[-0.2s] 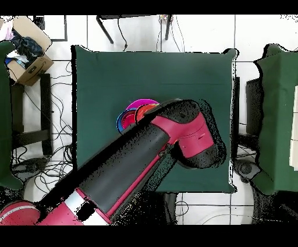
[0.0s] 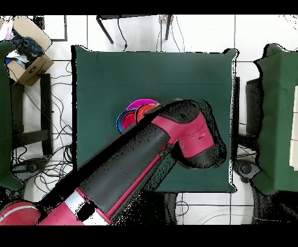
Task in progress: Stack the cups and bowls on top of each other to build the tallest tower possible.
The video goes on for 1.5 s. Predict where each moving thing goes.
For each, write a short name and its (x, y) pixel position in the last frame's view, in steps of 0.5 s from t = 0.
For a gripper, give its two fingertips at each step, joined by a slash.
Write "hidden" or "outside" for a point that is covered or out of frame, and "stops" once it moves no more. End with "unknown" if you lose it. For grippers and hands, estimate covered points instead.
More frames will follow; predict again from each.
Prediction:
orange bowl: (154, 121) (208, 112) (224, 107) (224, 107)
lime green bowl: hidden (184, 115) (181, 115) (183, 126)
gripper: (165, 110)/(166, 109) (162, 113)/(169, 105) (162, 113)/(169, 105) (164, 118)/(170, 109)

